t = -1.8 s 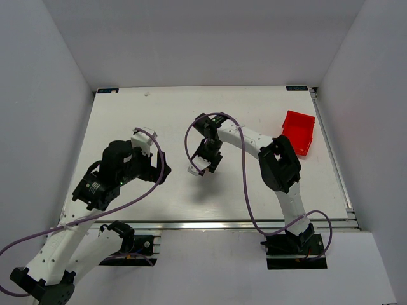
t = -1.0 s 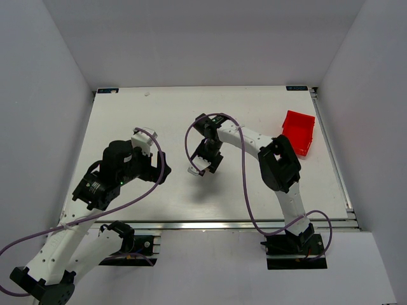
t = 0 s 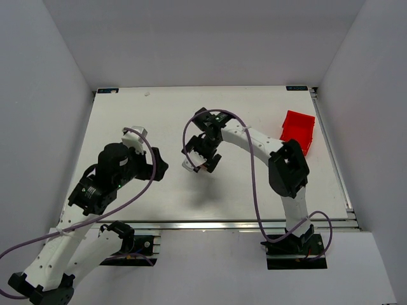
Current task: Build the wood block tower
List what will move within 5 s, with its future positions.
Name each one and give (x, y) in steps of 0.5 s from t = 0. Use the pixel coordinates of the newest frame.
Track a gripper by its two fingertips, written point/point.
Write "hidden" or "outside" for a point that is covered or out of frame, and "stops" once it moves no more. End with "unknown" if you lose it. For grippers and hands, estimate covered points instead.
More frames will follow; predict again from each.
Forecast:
robot's left gripper: (146, 160)/(167, 164) (135, 166)/(157, 162) (135, 163)/(157, 158) (136, 164)/(158, 160) (137, 165)/(159, 161) stops
robot's right gripper: (206, 165)/(190, 153) (197, 155)/(203, 136) (197, 157)/(208, 143) (200, 161)/(210, 147) (198, 161)/(211, 148) (199, 161)/(211, 149) (199, 161)/(210, 147) (201, 167)/(209, 151) (203, 167)/(210, 153) stops

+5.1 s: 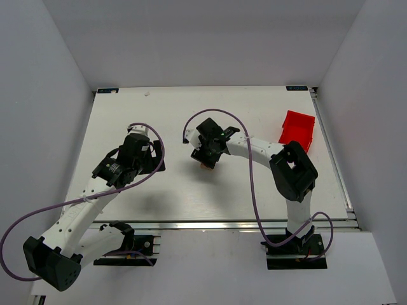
robot's left gripper: (140, 165)/(162, 162) (141, 164)/(163, 162) (152, 159)/(164, 157) (180, 157)/(180, 157) stops
robot's right gripper: (207, 166)/(212, 155) (207, 165)/(212, 155) (208, 163)/(213, 152) (222, 151)/(222, 151) (214, 150)/(214, 150) (212, 151)/(213, 150) (212, 152)/(212, 152) stops

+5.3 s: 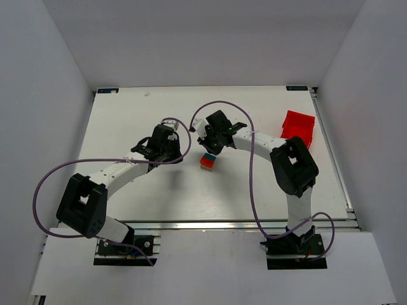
robot's left gripper: (182, 158)/(182, 158) (182, 158)/(182, 158) (183, 158)/(183, 158) (184, 160)/(184, 160) (193, 155)/(193, 155) (198, 159)/(198, 159) (201, 160)/(201, 160) (196, 158)/(196, 158) (169, 138)/(190, 138) (150, 151)/(172, 150) (150, 154)/(171, 154)
robot's right gripper: (209, 152)/(210, 150) (208, 152)/(209, 150) (207, 153)/(208, 151) (209, 147)/(211, 145) (235, 145)/(238, 144) (241, 153)/(244, 152) (241, 153)/(244, 152) (241, 154)/(244, 152) (235, 146)/(254, 141) (231, 136)/(244, 123) (224, 130)/(224, 116)

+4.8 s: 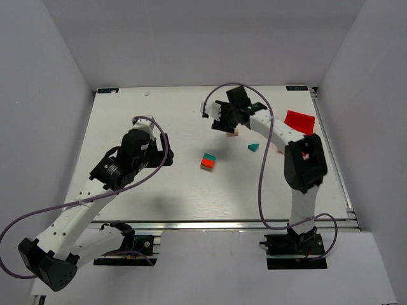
natural wood cylinder: (232, 133) (232, 133) hidden hidden hidden (215, 164) (210, 167) (206, 168) (204, 168) (202, 167) (200, 165)
robot's left gripper: (150, 154)/(172, 153) (150, 153)/(171, 154) (152, 154)/(174, 154) (155, 153)/(176, 154) (160, 156)/(180, 158) (162, 156)/(182, 158) (181, 157)/(197, 163) (189, 166)/(200, 173) (185, 168)/(196, 170) (187, 166)/(198, 168) (191, 165)/(196, 165)
robot's right gripper: (223, 128)/(225, 114) (230, 138)/(229, 126) (228, 139)/(228, 132) (223, 140)/(223, 135) (217, 141)/(219, 137) (210, 159)/(211, 156) (203, 162)/(203, 158) (199, 172)/(199, 166) (193, 171)/(193, 165) (190, 170)/(190, 164) (189, 167)/(190, 161)

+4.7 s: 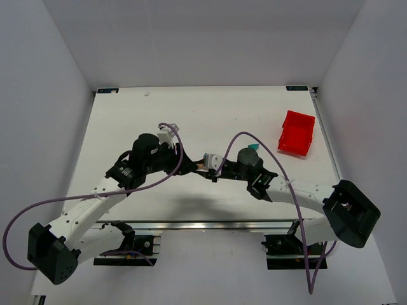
natural wood cylinder: (200, 166) (199, 164) (198, 162) (198, 160) (200, 155) (205, 148) (208, 151) (208, 156) stops
robot's left gripper: (190, 166)/(197, 167) (191, 163)/(197, 164) (194, 161)/(199, 161) (196, 159)/(201, 160) (191, 153)/(196, 154) (202, 144)/(207, 146) (205, 147)/(210, 149) (206, 153)/(211, 155) stops
robot's right gripper: (189, 168)/(190, 162) (190, 165)/(191, 160) (192, 162)/(193, 157) (189, 165)/(196, 146) (207, 163)/(221, 145) (245, 161)/(266, 155) (250, 160)/(270, 156) stops

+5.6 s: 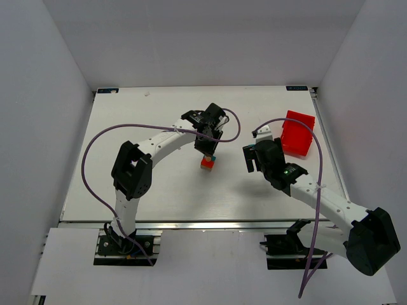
teal triangular block: (254, 147) (254, 147) hidden hidden hidden hidden (274, 164) (274, 166) (274, 166) (274, 166) hidden
robot's left gripper: (205, 153)/(211, 156) (201, 151)/(216, 157) (186, 140)/(207, 145) (157, 151)/(180, 153) (160, 150)/(182, 152) (161, 149)/(184, 152) (164, 150)/(186, 153) stops
robot's right gripper: (252, 159)/(272, 154) (252, 159)/(272, 154) (248, 158)/(267, 155) (242, 150)/(261, 150) (247, 147)/(261, 152) (251, 144)/(257, 147) (268, 157)/(275, 156) (266, 166)/(277, 160) (252, 162)/(265, 159) (265, 166)/(282, 167) (270, 166)/(277, 167)

